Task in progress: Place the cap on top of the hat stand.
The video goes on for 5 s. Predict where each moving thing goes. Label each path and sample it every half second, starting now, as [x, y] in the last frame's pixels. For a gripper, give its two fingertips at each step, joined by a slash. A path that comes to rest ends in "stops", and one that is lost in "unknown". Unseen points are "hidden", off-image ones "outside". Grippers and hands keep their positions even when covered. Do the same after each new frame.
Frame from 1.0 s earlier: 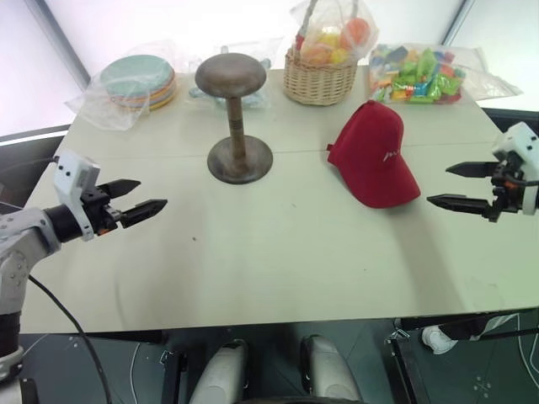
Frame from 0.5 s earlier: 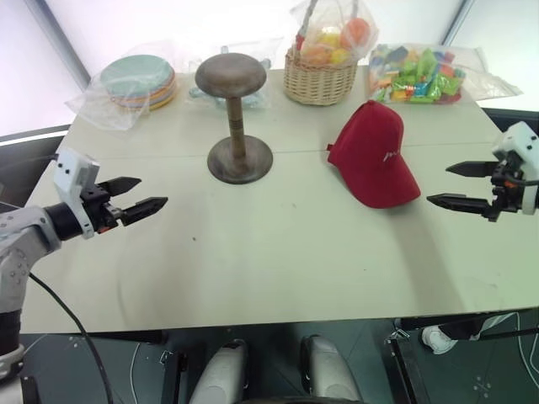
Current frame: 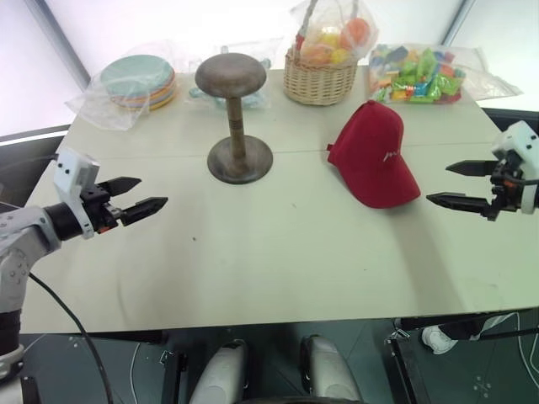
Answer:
red baseball cap: [373, 155] [373, 155] [371, 154] [365, 153] [360, 152] [360, 130] [388, 24] [261, 4] [205, 24] [195, 55] [212, 96]
left gripper: [141, 180]/[168, 199] [142, 145]/[166, 162] [209, 173]/[219, 201] [208, 173]/[222, 199] [203, 175]/[219, 199] [191, 170]/[210, 194] [154, 141]/[178, 165] [140, 121]/[166, 146] [135, 122]/[162, 146] [136, 125]/[164, 147] [144, 130]/[171, 151]
right gripper: [445, 168]/[425, 197] [441, 161]/[422, 190] [425, 167]/[424, 205] [405, 172]/[406, 200] [383, 181]/[386, 198] [369, 162]/[371, 168] [394, 33]/[392, 41] [270, 8]/[270, 18] [206, 43]/[209, 53] [185, 94]/[189, 102] [201, 137]/[205, 144]

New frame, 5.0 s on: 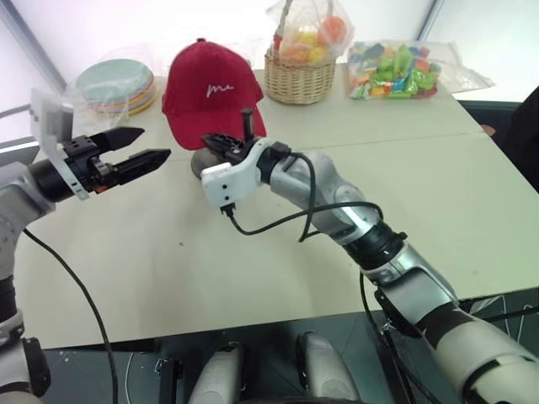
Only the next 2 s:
red baseball cap: [212, 96] [208, 106] [212, 109] [212, 112] [217, 114]
right gripper: [201, 137]/[205, 144] [194, 151]/[197, 158] [190, 154]/[194, 173] [179, 138]/[187, 185] [232, 98]/[223, 160]

